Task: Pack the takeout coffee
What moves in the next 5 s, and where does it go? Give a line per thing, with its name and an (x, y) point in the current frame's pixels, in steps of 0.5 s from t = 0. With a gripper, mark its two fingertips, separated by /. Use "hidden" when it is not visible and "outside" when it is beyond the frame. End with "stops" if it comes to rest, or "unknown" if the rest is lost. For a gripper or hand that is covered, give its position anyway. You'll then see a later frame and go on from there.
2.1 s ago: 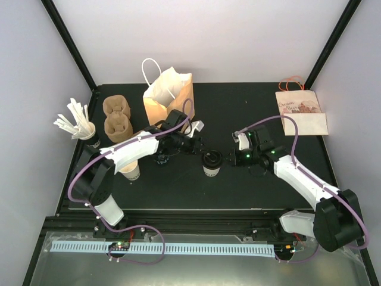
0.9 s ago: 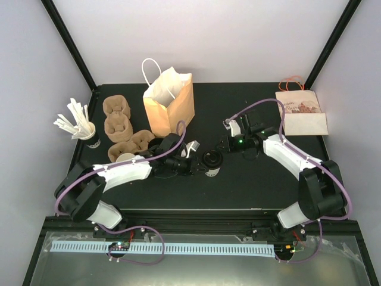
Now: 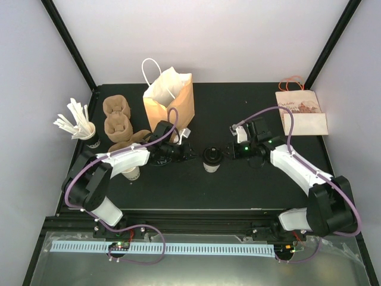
left gripper: (196, 152)/(195, 157) (196, 152)/(195, 157) (198, 151)/(196, 156) (198, 150)/(197, 155) (199, 150)/(198, 155) (199, 150)/(198, 155) (201, 146)/(200, 150) (202, 143)/(201, 148) (198, 148)/(197, 153) (200, 148)/(199, 153) (203, 149)/(202, 154)

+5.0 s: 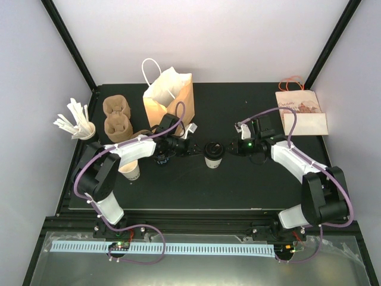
white coffee cup with black lid: (214, 155) (214, 155) (214, 155) (214, 155) (214, 155) (214, 155) (214, 155) (213, 153) (213, 146) (213, 140) (221, 135)
brown paper bag with white handles: (170, 106) (170, 106) (170, 106) (170, 106) (170, 106) (170, 106) (170, 106) (170, 106) (170, 106) (170, 106) (177, 107)
left gripper: (203, 149)/(202, 154) (200, 145)/(198, 150) (197, 141)/(194, 146) (194, 137)/(189, 142) (179, 132)/(175, 140) (163, 127)/(161, 138) (153, 124)/(152, 137) (154, 115)/(152, 127) (155, 95)/(153, 104) (157, 79)/(155, 85) (166, 90)/(163, 95)
right gripper: (226, 147)/(227, 151) (223, 144)/(225, 152) (220, 142)/(222, 153) (216, 139)/(220, 153) (212, 142)/(221, 154) (208, 145)/(222, 154) (206, 147)/(223, 154) (207, 145)/(223, 153) (211, 137)/(221, 151) (216, 130)/(220, 149) (225, 125)/(228, 145)

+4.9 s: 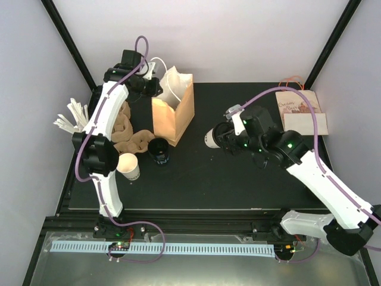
white coffee cup with black lid: (218, 136) (240, 123) (259, 112) (236, 135) (224, 150) (219, 160) (215, 170) (211, 175) (208, 177) (208, 176) (222, 172)
brown paper bag with white handles: (173, 107) (202, 113) (210, 127) (204, 139) (205, 150) (213, 160) (220, 170) (221, 174) (217, 174) (216, 171) (229, 167)
left gripper: (163, 89)/(160, 94) (189, 95)/(185, 99) (202, 111)/(194, 118) (197, 126)/(189, 133) (196, 139)/(189, 146) (200, 150)/(193, 157) (203, 161)/(197, 168) (201, 168)/(195, 174) (196, 171)/(190, 178) (194, 173)/(188, 179) (203, 172)/(196, 179)
right gripper: (221, 126)/(225, 146) (246, 114)/(246, 135) (274, 106)/(264, 125) (248, 126)/(242, 146) (233, 141)/(229, 160) (226, 151)/(223, 169) (220, 161)/(217, 178) (213, 168)/(215, 180) (205, 172)/(215, 177) (202, 174)/(217, 173) (215, 172)/(231, 169)

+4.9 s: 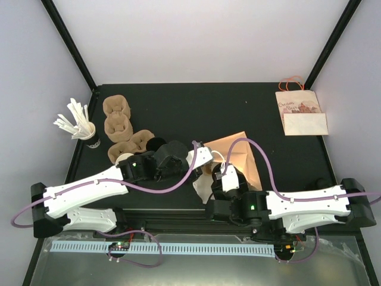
white coffee cup with black lid: (221, 173) (226, 167) (225, 166) (225, 166) (225, 170) (224, 175) (223, 170) (222, 160) (222, 152) (226, 148) (235, 135)
brown paper bag with white handles: (229, 167) (229, 170) (229, 169) (229, 167) (226, 171) (222, 176) (219, 177) (219, 175) stops
left gripper: (201, 173)/(195, 179) (211, 167)/(203, 175) (212, 165)/(204, 173) (213, 162)/(205, 170) (215, 160)/(207, 166) (216, 157)/(210, 162) (216, 148)/(208, 154) (215, 135)/(204, 144) (219, 129)/(205, 137) (220, 125)/(205, 132) (221, 122)/(205, 128)
right gripper: (214, 173)/(231, 170) (218, 167)/(235, 163) (218, 167)/(234, 162) (218, 168)/(234, 161) (219, 168)/(232, 169) (220, 168)/(229, 179) (221, 161)/(227, 179) (222, 151)/(228, 170) (224, 144)/(228, 163) (230, 139)/(233, 159) (243, 126)/(243, 148)

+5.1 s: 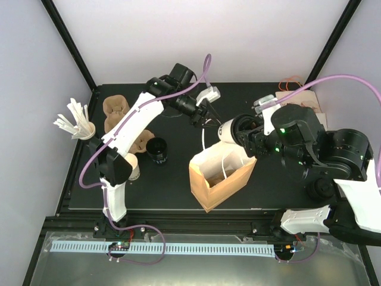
white coffee cup with black lid: (238, 130) (258, 110) (251, 103) (242, 97) (238, 100) (243, 110) (256, 122) (258, 125) (256, 126) (255, 125) (252, 119)
brown paper bag with white handles: (221, 173) (221, 171) (217, 161) (212, 150) (203, 150) (202, 150) (202, 151) (202, 151) (202, 151) (206, 150) (209, 139)
left gripper: (221, 122)/(205, 127) (218, 122)/(205, 125) (205, 121)/(194, 126) (191, 119)/(182, 127) (183, 104)/(176, 115) (195, 93)/(184, 104) (211, 111)/(194, 118) (212, 125)/(193, 130) (209, 122)/(195, 125) (208, 119)/(197, 124) (206, 113)/(199, 120)
right gripper: (246, 121)/(246, 144) (265, 102)/(261, 124) (256, 95)/(253, 117) (244, 89)/(242, 111) (241, 91)/(239, 113) (247, 102)/(245, 122) (260, 113)/(256, 133) (262, 115)/(258, 136) (261, 117)/(257, 137) (259, 116)/(255, 136) (258, 109)/(254, 130)

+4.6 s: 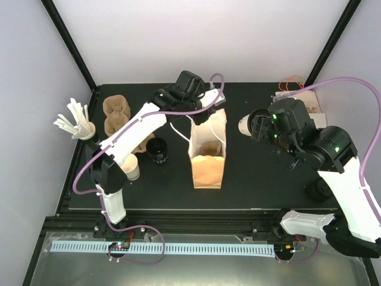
white coffee cup with black lid: (254, 124) (251, 117) (236, 120) (226, 124) (221, 132) (216, 142) (214, 150) hidden hidden hidden hidden
brown paper bag with white handles: (208, 149) (210, 136) (214, 144) (216, 149) (215, 150) (214, 150) (213, 150) (216, 148) (216, 146) stops
right gripper: (258, 115)/(255, 135) (258, 107)/(254, 129) (244, 110)/(242, 132) (231, 114)/(233, 136) (222, 123)/(227, 143) (214, 134)/(222, 151) (209, 146)/(219, 160) (210, 150)/(221, 164) (208, 149)/(220, 163) (209, 152)/(220, 166) (210, 156)/(221, 170)

